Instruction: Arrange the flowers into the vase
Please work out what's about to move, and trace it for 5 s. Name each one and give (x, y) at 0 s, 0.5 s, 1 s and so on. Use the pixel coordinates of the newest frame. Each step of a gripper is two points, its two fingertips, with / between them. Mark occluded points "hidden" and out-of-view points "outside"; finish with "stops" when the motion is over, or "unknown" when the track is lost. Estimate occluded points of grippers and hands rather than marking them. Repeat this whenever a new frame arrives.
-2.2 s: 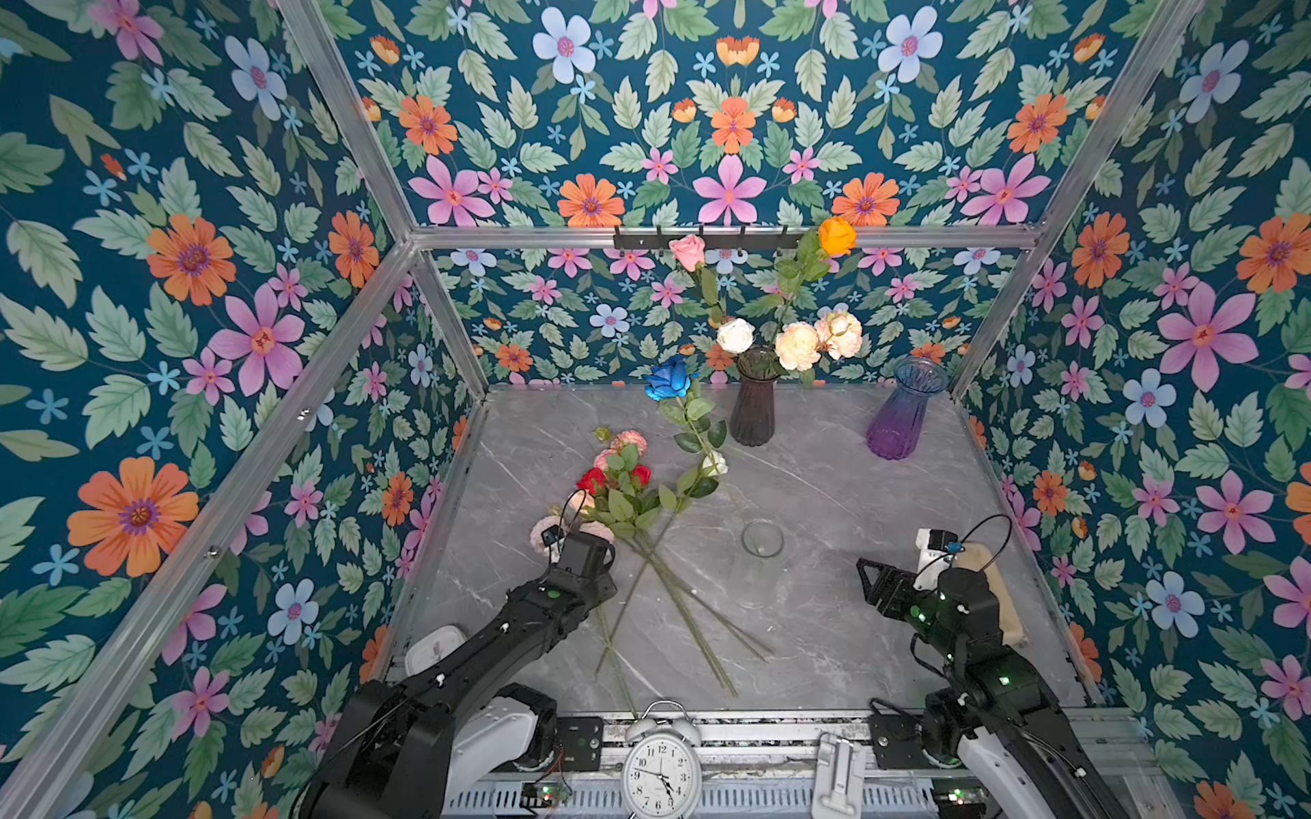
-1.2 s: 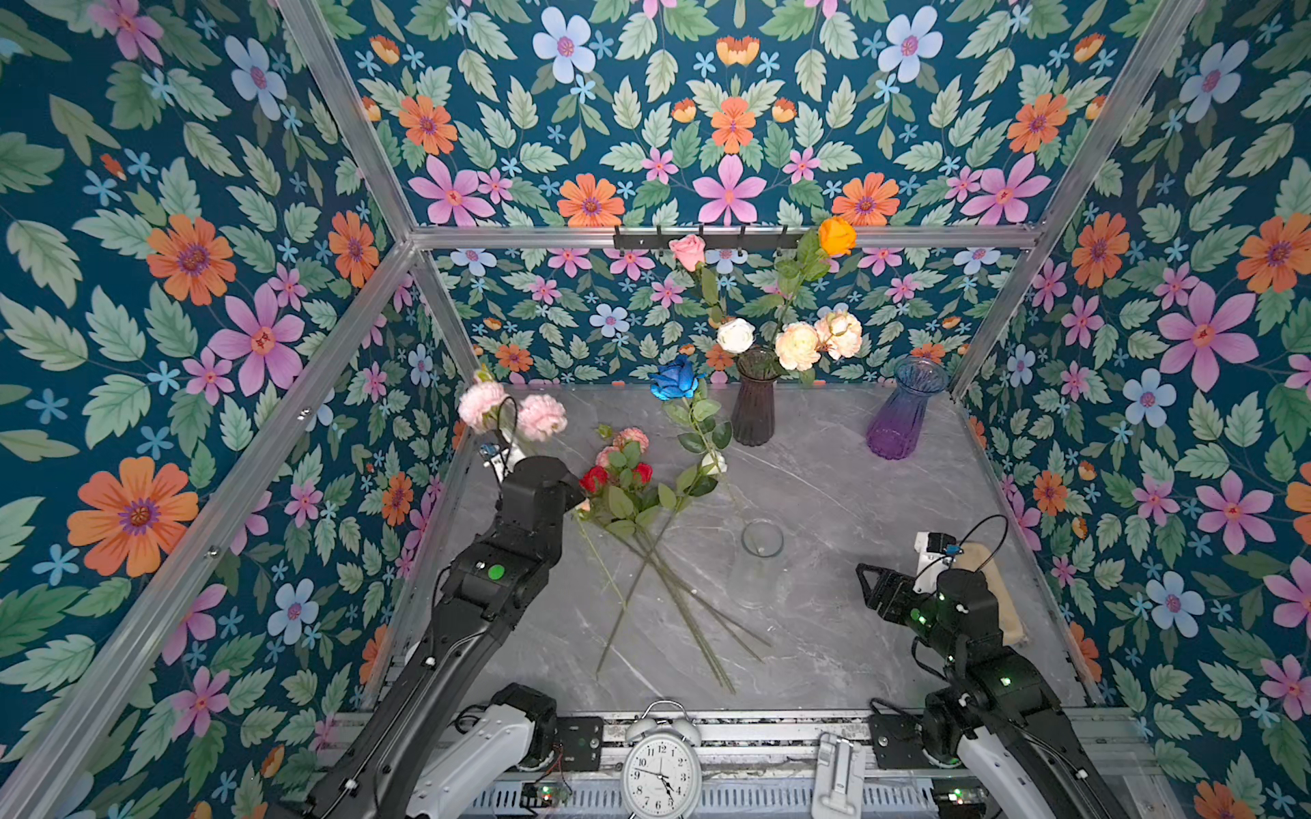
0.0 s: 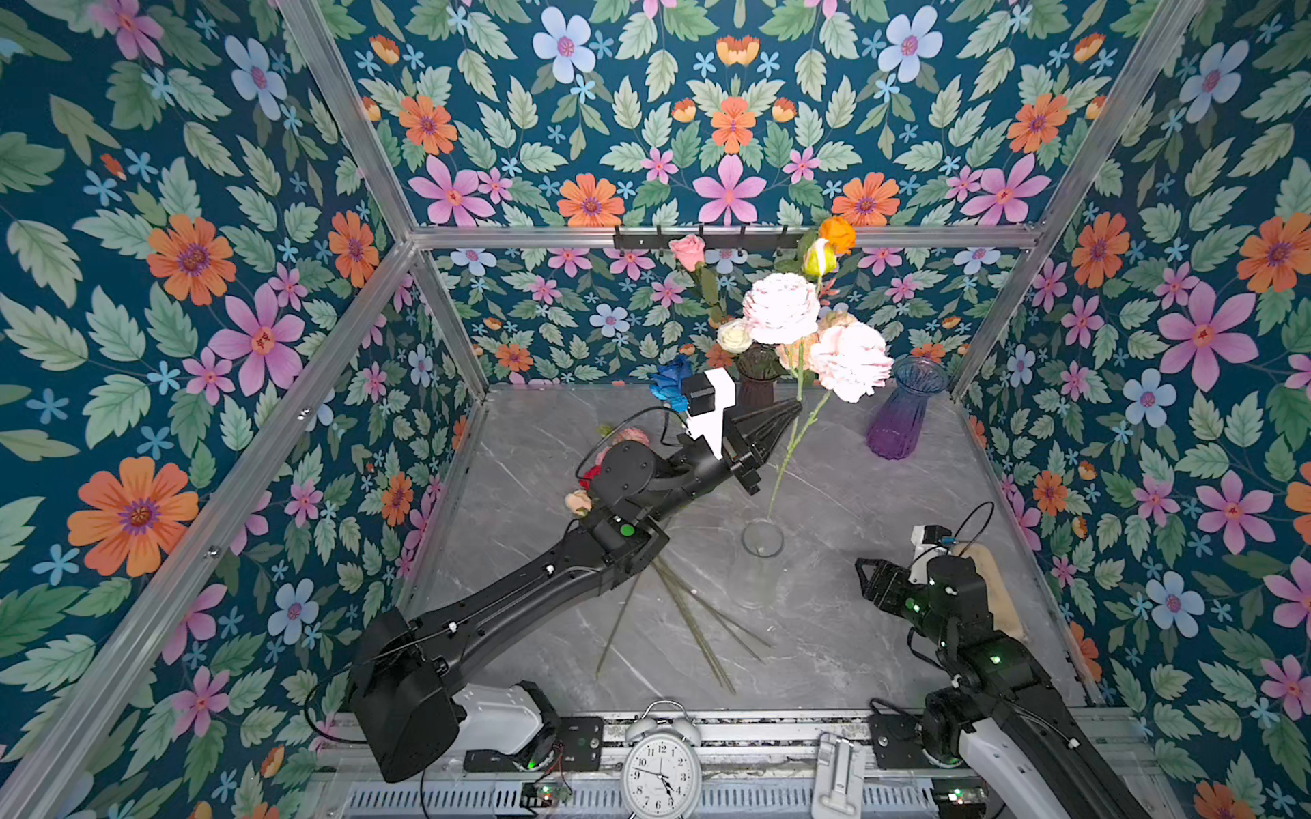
pink peony stem: (807, 369) (799, 407) (787, 452) (783, 475) stops
robot's left gripper: (799, 402)/(799, 403) (794, 433)/(795, 433) (783, 449)/(790, 455) (757, 441)/(785, 462) (706, 456)/(736, 468) (627, 505)/(654, 500) (636, 528)/(658, 523) (645, 524)/(659, 520) (658, 537)/(674, 529) (666, 546)/(684, 537) (668, 553)/(680, 547)

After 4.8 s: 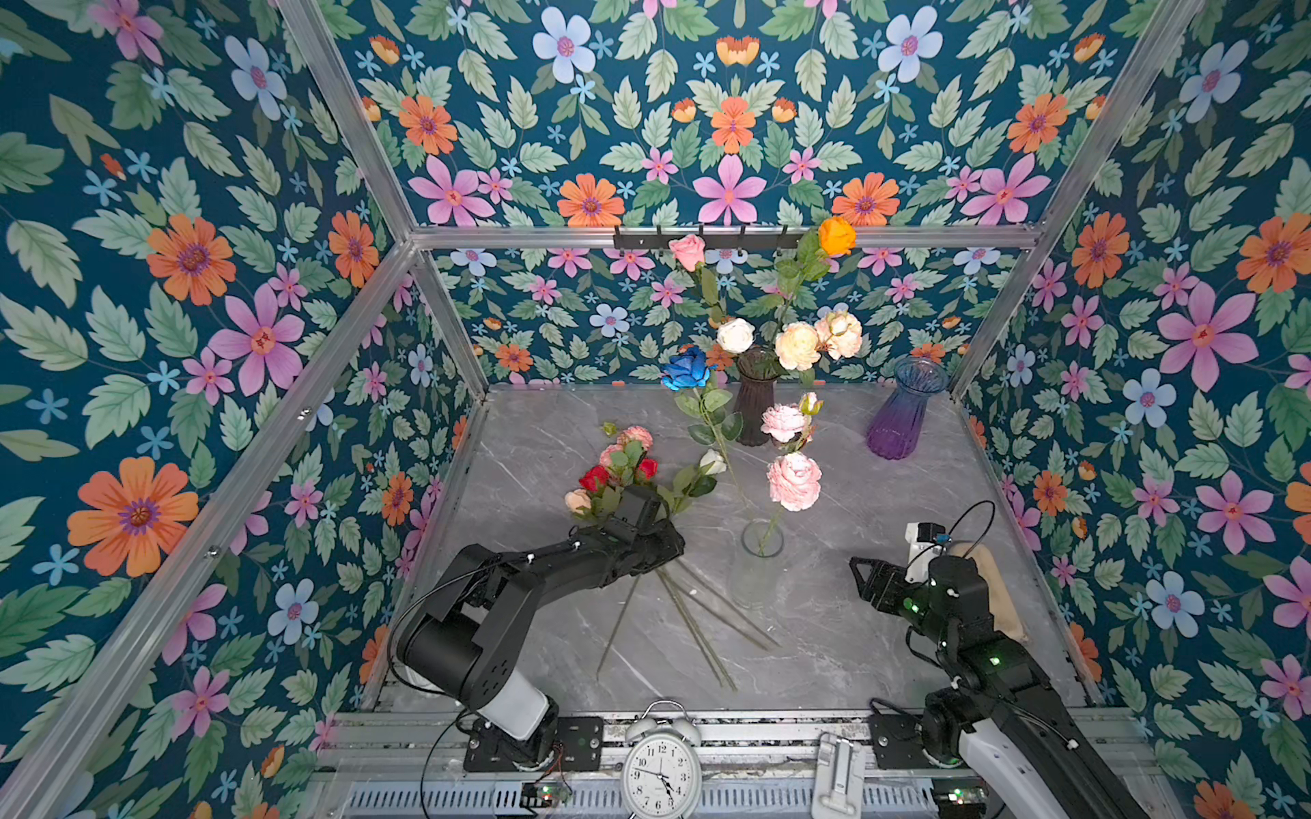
red rose: (688, 545) (678, 536) (635, 456) (569, 328) (691, 280) (758, 328) (807, 398) (809, 382) (806, 396) (795, 453) (791, 473)
blue rose: (715, 442) (715, 442) (715, 442) (715, 442) (750, 446) (721, 440) stops
robot's left gripper: (666, 552)/(684, 543) (672, 541)/(674, 540) (650, 469)/(652, 469) (605, 374)/(606, 374) (687, 357)/(687, 358) (736, 385)/(736, 386) (770, 440)/(771, 441) (767, 422)/(767, 423) (766, 427)/(767, 428) (759, 427)/(777, 457) (740, 426)/(760, 454)

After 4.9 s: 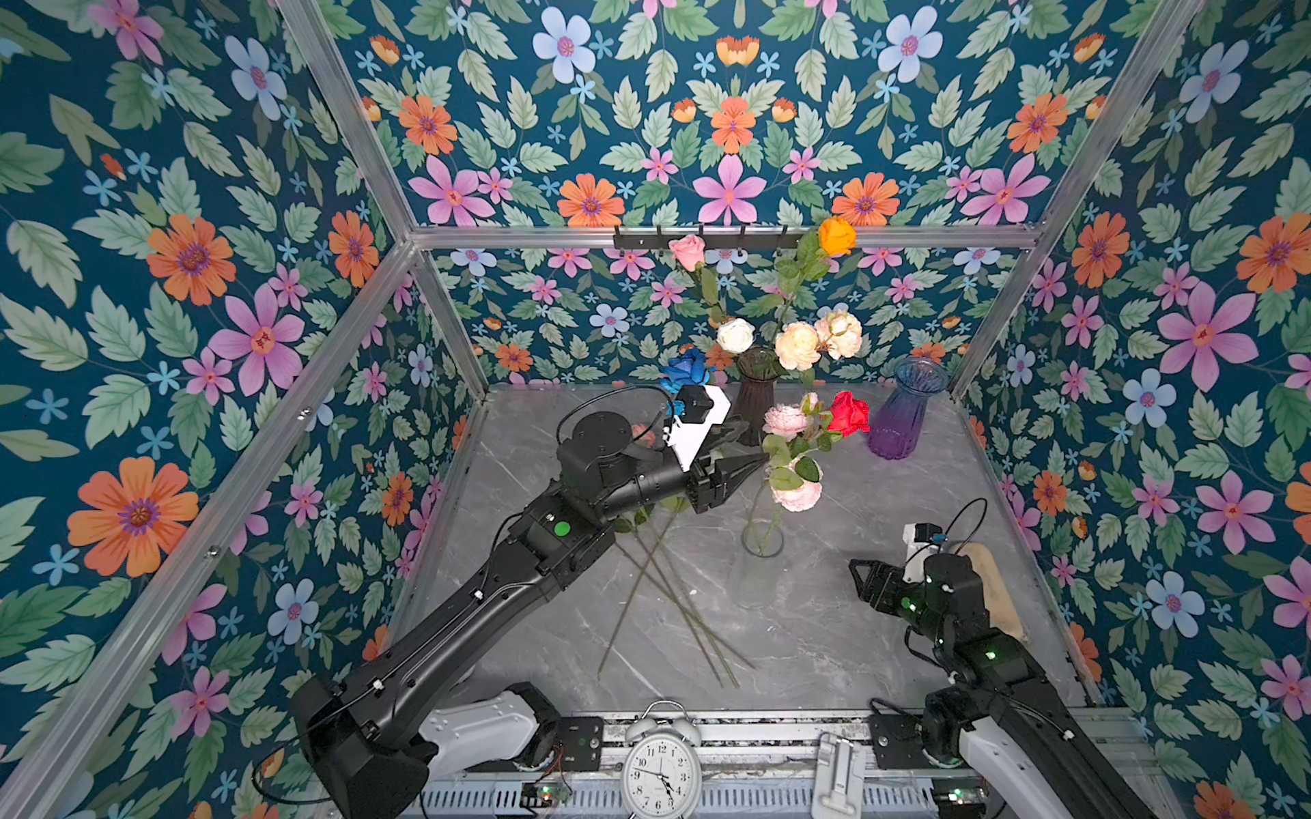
cream rose: (645, 567) (645, 567) (645, 567) (645, 567) (639, 553) (608, 496) (605, 409) (676, 378) (714, 390) (757, 459) (767, 474)
robot's left gripper: (749, 426)/(769, 456) (671, 472)/(686, 479) (618, 571)/(632, 565) (620, 562)/(635, 555) (631, 547)/(632, 546) (601, 483)/(602, 482) (608, 423)/(609, 424) (690, 393)/(691, 395) (721, 403)/(722, 405) (753, 423)/(758, 433) (749, 416)/(764, 446)

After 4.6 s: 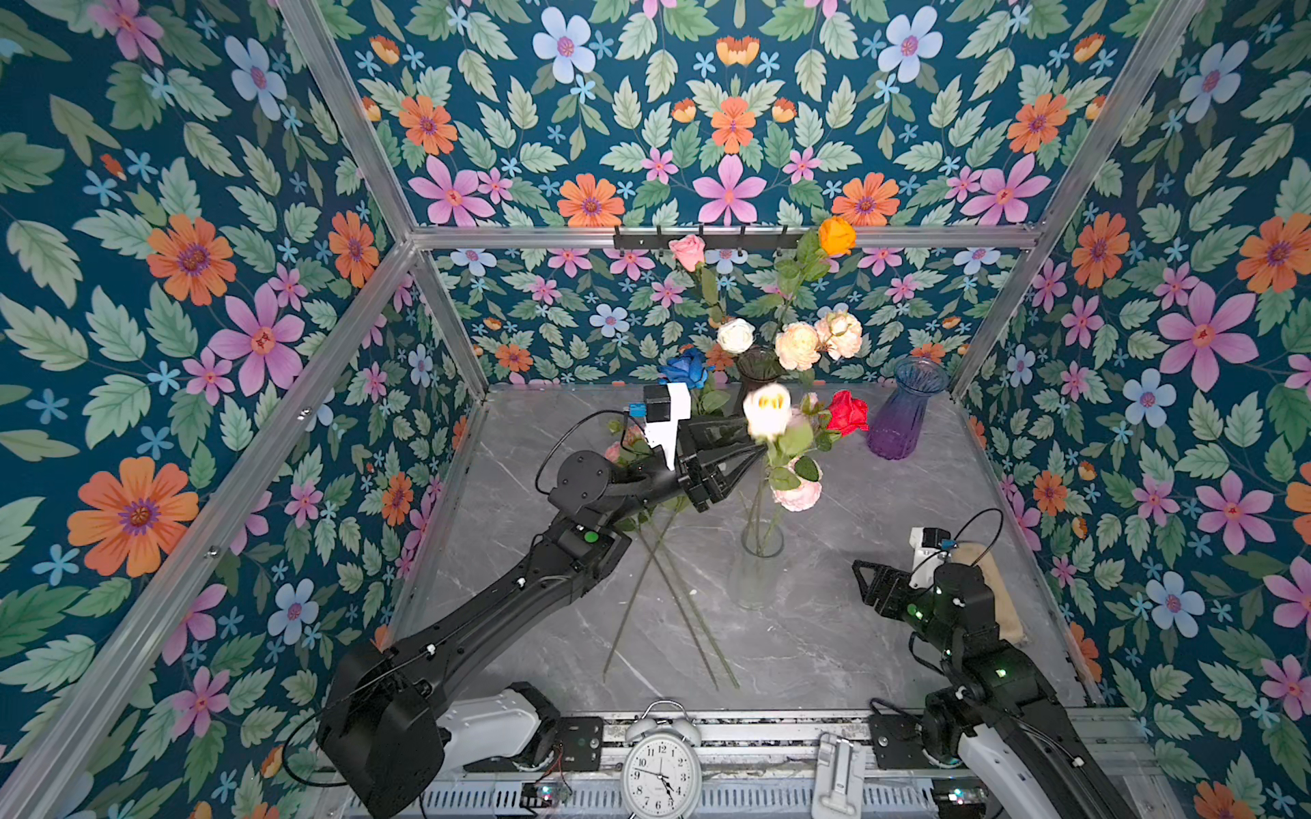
cream rose: (766, 475) (768, 474) (769, 474) (770, 473) (769, 475) (762, 472) (760, 471) (761, 470) (749, 475) (741, 485) (707, 504)
robot's left gripper: (753, 420)/(764, 443) (748, 416)/(763, 447) (743, 421)/(756, 443) (761, 423)/(770, 433) (761, 428)/(762, 429) (735, 445)/(737, 446) (732, 441)/(751, 459) (753, 437)/(758, 441) (738, 447)/(739, 448) (737, 446)/(751, 458) (680, 471)/(710, 491)

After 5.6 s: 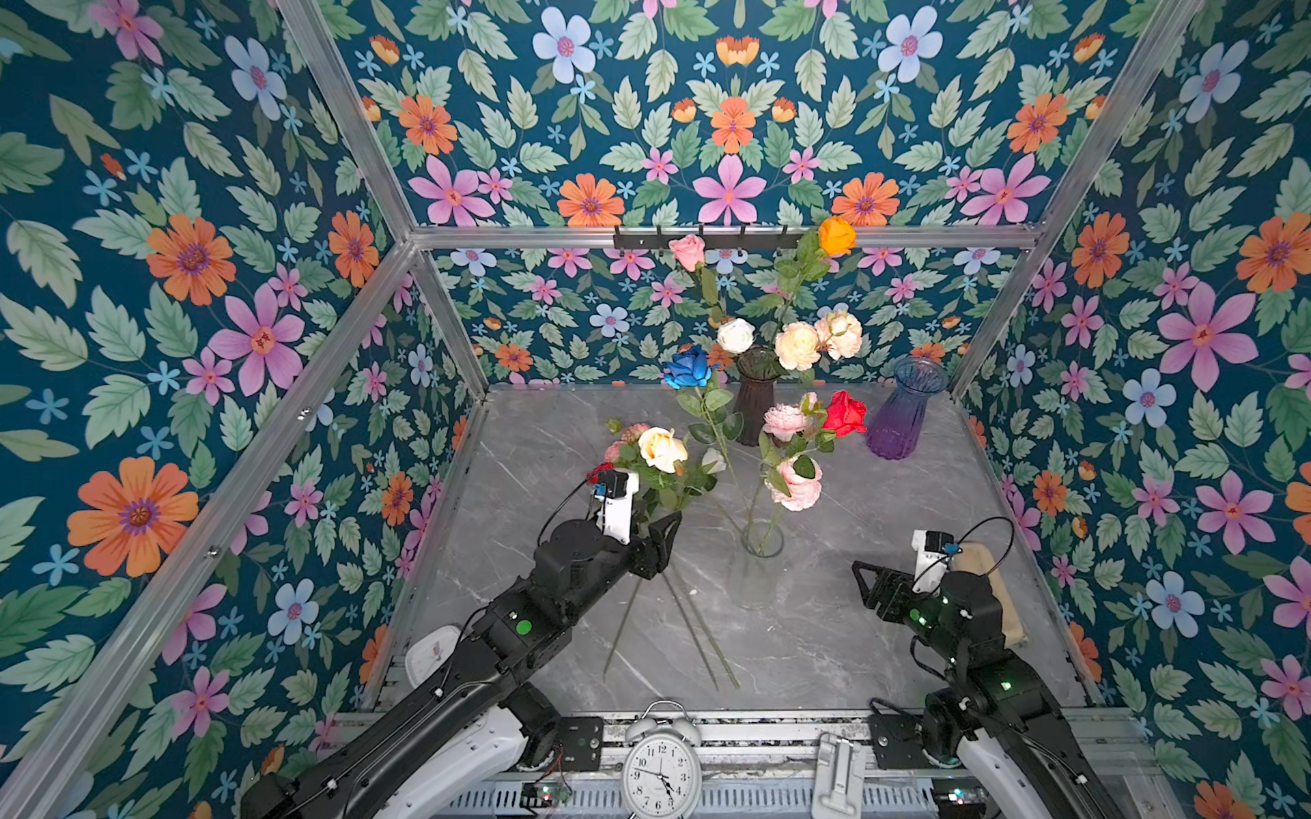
pink peony stem: (783, 481) (783, 481) (783, 481) (783, 481) (783, 481) (783, 481) (778, 481) (785, 473) (811, 450) (838, 431) (871, 426)
red rose: (789, 473) (789, 473) (789, 473) (789, 473) (790, 473) (791, 473) (787, 473) (793, 463) (820, 440) (850, 420) (888, 412)
cream rose: (690, 487) (690, 487) (690, 487) (690, 487) (690, 484) (690, 481) (688, 483) (696, 471) (733, 452) (770, 439) (810, 455)
blue rose: (715, 442) (715, 442) (715, 442) (715, 442) (717, 440) (719, 438) (715, 438) (723, 428) (747, 418) (771, 411) (797, 417)
clear glass vase: (758, 563) (758, 563) (758, 563) (758, 563) (758, 563) (758, 563) (754, 563) (756, 553) (782, 532) (808, 515) (832, 513)
robot's left gripper: (649, 505)/(682, 516) (619, 541)/(646, 539) (637, 529)/(661, 528) (625, 525)/(653, 527) (595, 548)/(624, 547) (589, 563)/(618, 560) stops
robot's right gripper: (854, 565)/(883, 571) (856, 565)/(884, 571) (856, 569)/(885, 576) (789, 594)/(829, 572) (762, 561)/(805, 541) (746, 582)/(782, 554) (737, 575)/(773, 545) (738, 547)/(773, 527) (750, 533)/(785, 516) (798, 485)/(836, 478) (796, 481)/(828, 472)

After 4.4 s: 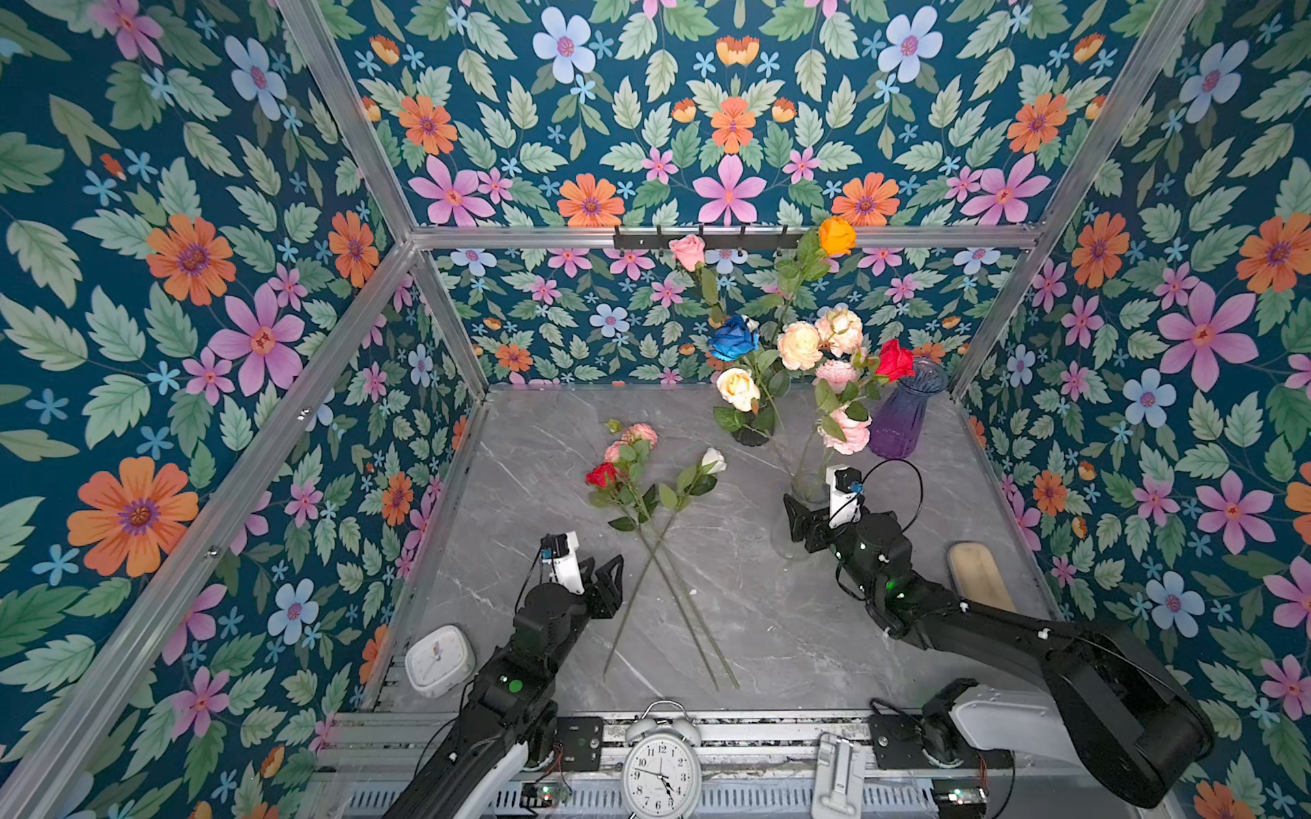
pink peony stem: (832, 432) (864, 427) (896, 422) (938, 422) (948, 381) (933, 359) (900, 349) (862, 342) (862, 346) stops
red rose: (842, 422) (880, 413) (919, 405) (969, 403) (979, 359) (962, 336) (926, 326) (881, 321) (881, 327) (886, 335) (889, 338)
cream rose: (762, 436) (802, 451) (842, 467) (915, 466) (901, 360) (875, 316) (841, 314) (799, 328) (799, 338) (804, 346) (806, 348)
blue rose: (766, 409) (792, 415) (817, 421) (864, 435) (924, 338) (925, 297) (887, 294) (850, 291) (854, 298) stops
clear glass vase: (803, 516) (827, 513) (851, 511) (885, 503) (888, 461) (874, 436) (849, 422) (823, 412) stops
robot's right gripper: (790, 494)/(828, 485) (795, 479)/(828, 471) (823, 486)/(858, 473) (890, 474)/(931, 476) (900, 414)/(940, 424) (868, 402)/(904, 407) (849, 386)/(883, 390) (818, 380)/(850, 379) (815, 380)/(848, 379) (815, 383)/(861, 383) (826, 384)/(874, 385)

